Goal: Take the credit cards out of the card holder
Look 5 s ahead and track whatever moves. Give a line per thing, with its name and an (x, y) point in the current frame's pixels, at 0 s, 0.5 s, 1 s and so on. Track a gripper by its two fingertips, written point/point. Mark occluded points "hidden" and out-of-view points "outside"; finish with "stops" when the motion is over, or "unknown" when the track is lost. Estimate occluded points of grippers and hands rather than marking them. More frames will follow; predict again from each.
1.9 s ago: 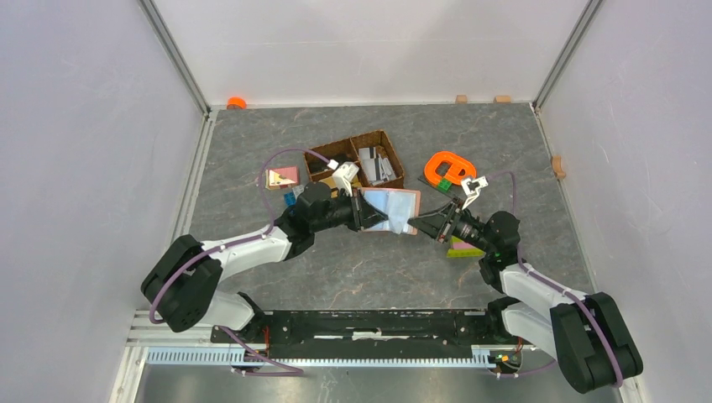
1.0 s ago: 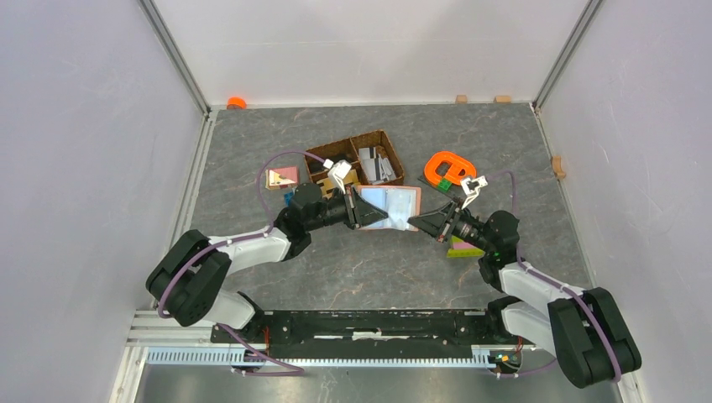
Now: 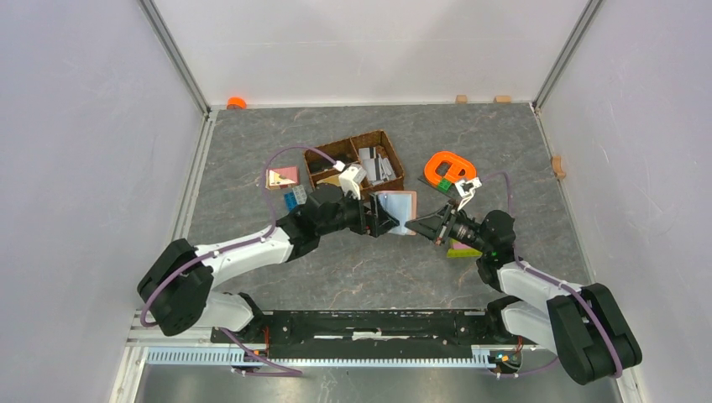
robot's left gripper: (378, 215)/(398, 221) (372, 213)/(387, 215) (344, 206)/(366, 208) (351, 211)/(375, 215) (356, 202)/(377, 207) (375, 206)/(384, 213) (382, 213)/(382, 213) (388, 220)/(388, 220) (380, 214)/(380, 214) stops

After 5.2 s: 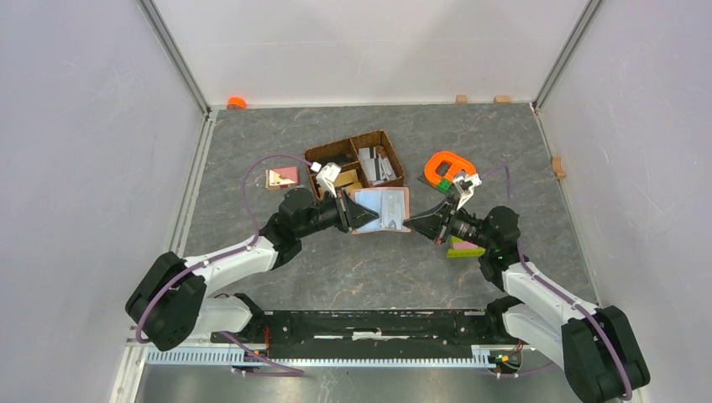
tan card holder with blue sleeves: (380, 210) (378, 212) (378, 212) (380, 211) (382, 211) (385, 211) (390, 215) (394, 218) stops
white credit card with black stripe: (393, 209) (390, 212) (382, 213) (388, 212) (393, 212) (396, 212) (394, 215) (399, 219) (403, 222) (393, 221) (387, 221)
gold credit card with black stripe: hidden hidden (392, 213) hidden hidden hidden (407, 216) (412, 219) (416, 222) (408, 220) (404, 218)
robot's left gripper: (378, 214)/(378, 214) (379, 215)/(379, 215) (381, 216)/(381, 216) (381, 216)/(381, 216) (381, 216)/(381, 216) (380, 216)/(380, 216) (388, 219)/(388, 219) (385, 220)/(391, 222) (379, 217)/(396, 220) (388, 223)/(407, 229) (386, 221)/(394, 222)

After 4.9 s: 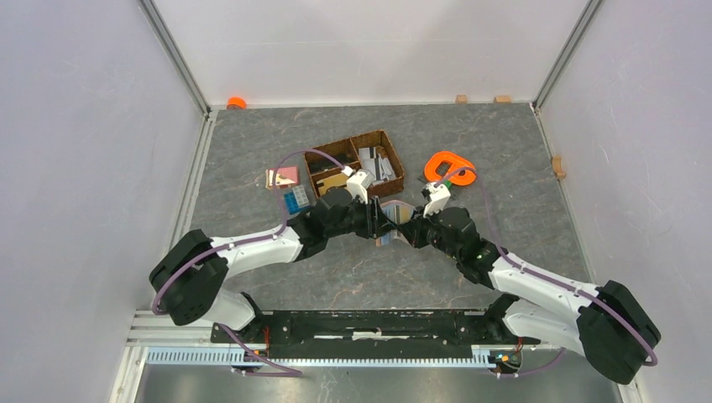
tan card holder with blue sleeves: (393, 220) (388, 218) (385, 218) (383, 221) (381, 221) (377, 221) (378, 222) stops
white credit card with black stripe: (388, 222) (381, 219) (376, 220) (372, 223) stops
robot's left gripper: (388, 222)/(395, 224) (379, 213)/(385, 214) (379, 212)/(380, 212) (371, 219)/(371, 219) (369, 217)/(369, 217) (367, 221)/(367, 221) (368, 220)/(369, 220) (373, 222)/(373, 222) stops
robot's right gripper: (400, 224)/(401, 224) (401, 218)/(402, 217) (396, 218)/(397, 217) (394, 223)/(396, 221) (404, 215)/(410, 212) (412, 211)/(421, 206) (395, 222)/(400, 217) (389, 227)/(392, 224) (387, 229)/(390, 226) (384, 232)/(386, 229) (381, 235)/(383, 232)

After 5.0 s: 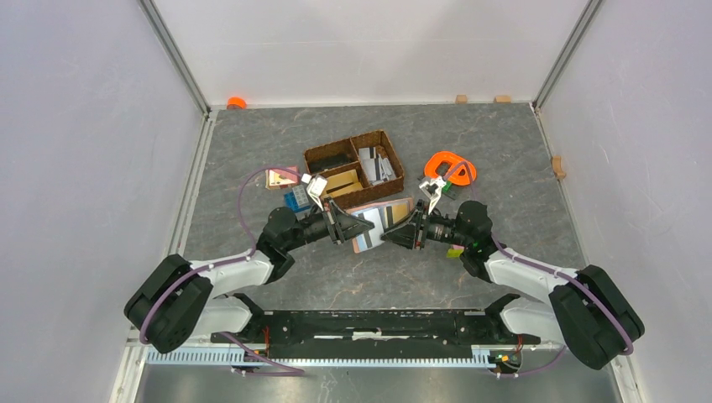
tan card holder with blue sleeves: (383, 224) (383, 226) (383, 225) (382, 225) (382, 223) (380, 221) (382, 223) (384, 225) (384, 222) (382, 221) (370, 217)
white credit card with black stripe: (370, 228) (372, 229) (370, 229) (371, 229) (372, 227) (372, 225) (373, 227) (374, 228) (378, 225) (383, 223) (391, 214)
gold credit card with black stripe: (398, 219) (399, 222) (398, 219) (399, 219) (399, 216) (398, 215) (399, 218) (400, 219) (402, 216) (401, 213) (387, 209)
robot's right gripper: (381, 235)/(383, 232) (381, 236)/(382, 234) (380, 235)/(380, 235) (383, 234)/(383, 234) (389, 230)/(389, 230) (391, 229)/(391, 227) (386, 235)/(386, 235) (383, 239)/(383, 239) (388, 233)/(388, 233) (392, 231)/(392, 231) (400, 224)/(400, 224)

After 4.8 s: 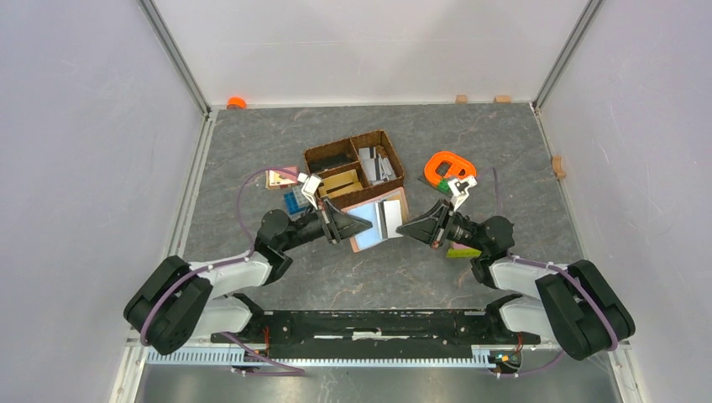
tan card holder with blue sleeves: (376, 219) (357, 212) (340, 210) (333, 210) (329, 209) (329, 209) (332, 210) (350, 213) (356, 215) (365, 221) (371, 224)
white credit card with black stripe: (389, 218) (395, 205) (391, 169) (379, 163) (374, 163) (375, 167) stops
gold credit card with black stripe: (394, 212) (374, 203) (353, 199) (347, 199) (343, 197) (343, 197) (347, 198) (367, 204) (373, 206) (382, 213) (388, 218)
robot's left gripper: (371, 222)/(371, 222) (356, 214)/(356, 214) (338, 211)/(338, 211) (330, 210)/(330, 210) (327, 210)/(327, 210) (328, 211)/(328, 211) (330, 213)/(330, 213) (348, 218)/(348, 218) (352, 219)/(352, 219) (359, 225)/(359, 225) (364, 229)/(364, 229)
robot's right gripper: (398, 226)/(398, 226) (403, 213)/(403, 213) (400, 176)/(400, 176) (394, 168)/(394, 168) (379, 171)/(380, 170) (383, 169)/(388, 167) (394, 219)/(413, 210) (401, 221)/(419, 209) (397, 224)/(412, 208) (398, 230)/(405, 212) (398, 233)/(403, 214)

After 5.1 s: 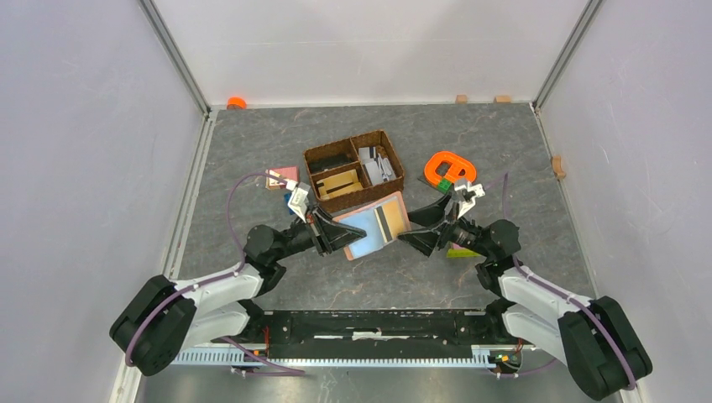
tan card holder with blue sleeves: (373, 225) (375, 227) (379, 221) (387, 214) (378, 221) (377, 222) (377, 224) (379, 225) (382, 224) (378, 227) (377, 229)
robot's left gripper: (365, 230)/(365, 230) (367, 229)/(367, 229) (334, 210)/(347, 209) (368, 223)/(368, 223) (377, 226)/(377, 226) (376, 222)/(378, 224) (380, 226)/(380, 226) stops
robot's right gripper: (398, 232)/(404, 214) (401, 227)/(401, 223) (403, 220)/(403, 220) (405, 220)/(405, 220) (398, 226)/(398, 226) (396, 226)/(396, 226) (394, 228)/(394, 227) (397, 225)/(397, 225) (402, 224)/(402, 224) (399, 228)/(399, 224) (392, 231)/(394, 226)

